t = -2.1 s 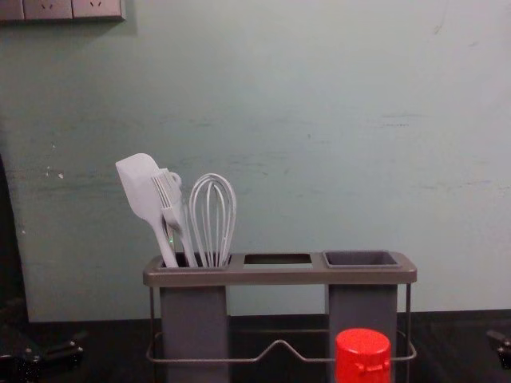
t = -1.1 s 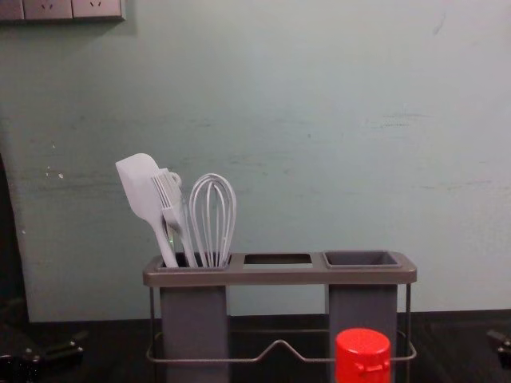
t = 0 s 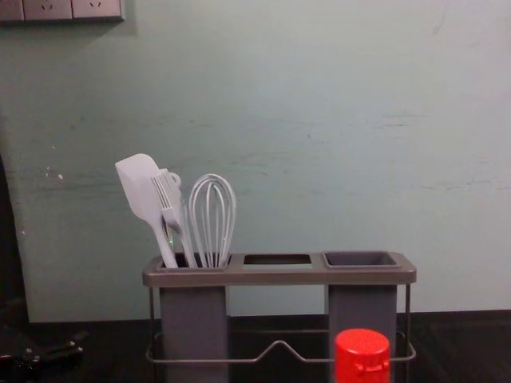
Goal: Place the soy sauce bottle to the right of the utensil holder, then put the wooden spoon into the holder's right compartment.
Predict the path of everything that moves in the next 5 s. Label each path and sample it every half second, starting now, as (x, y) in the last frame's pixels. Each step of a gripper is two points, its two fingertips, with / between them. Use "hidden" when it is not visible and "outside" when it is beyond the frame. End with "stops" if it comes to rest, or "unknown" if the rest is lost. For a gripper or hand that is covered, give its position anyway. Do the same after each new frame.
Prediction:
soy sauce bottle with red cap: (363, 359) (363, 359) (363, 359) (363, 359) (363, 359) (363, 359) (363, 359) (363, 359) (374, 348) (385, 337) (465, 319)
robot's right gripper: outside outside outside/(494, 326) outside/(426, 338) outside/(380, 329) outside/(357, 327) outside/(353, 334) outside/(350, 340) (344, 378)/(349, 350) (362, 336)/(368, 311) (464, 254)/(469, 237)

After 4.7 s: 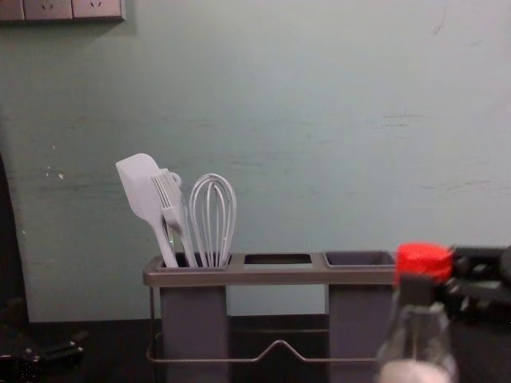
soy sauce bottle with red cap: (418, 323) (497, 316) (494, 317) (478, 316) (460, 318) (456, 323) stops
robot's right gripper: (402, 289)/(407, 268) (505, 243)/(509, 228) (506, 249)/outside (468, 253)/(478, 240) (445, 260)/(457, 247) (441, 272)/(452, 259) (444, 274)/(456, 263) (447, 274)/(458, 263) (444, 278)/(460, 262) (439, 284)/(468, 256) (442, 273)/(471, 244)

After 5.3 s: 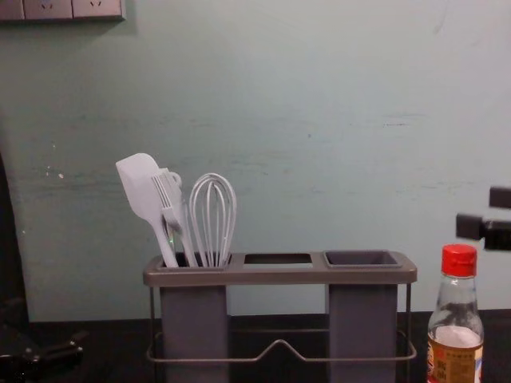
robot's right gripper: (460, 225)/(492, 196) (440, 208)/(471, 170) (297, 352)/(344, 285) outside outside outside outside outside outside/(287, 381) outside outside

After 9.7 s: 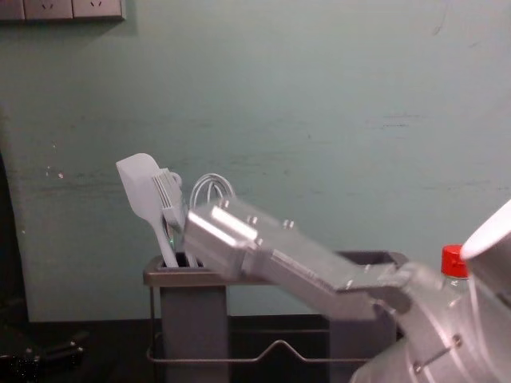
wooden spoon: hidden (240, 361) (336, 245) (342, 187) (348, 130) (345, 118) (338, 138) (336, 163) (343, 193) (352, 221) (354, 237)
robot's right gripper: outside outside/(269, 359) (275, 218)/(326, 170) (332, 99)/(380, 58) (315, 70)/(365, 29) (305, 84)/(353, 44) (296, 108)/(342, 67) (294, 134)/(339, 93) (305, 165)/(350, 124) (320, 205)/(362, 163) (328, 218)/(368, 175)

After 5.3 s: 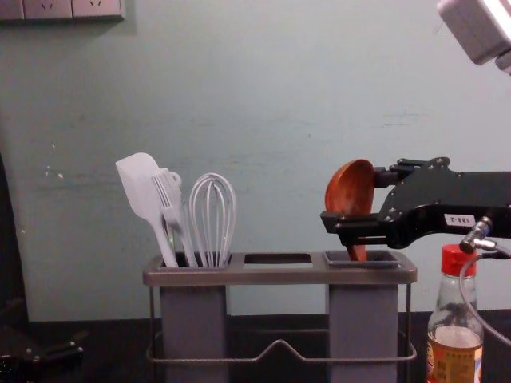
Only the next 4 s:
wooden spoon: (355, 239) (346, 248) (339, 254) stops
robot's right gripper: (330, 222)/(369, 179) (327, 225)/(373, 175) (328, 208)/(376, 159) (376, 117)/(442, 75) (507, 136)/outside outside (499, 362)/outside stops

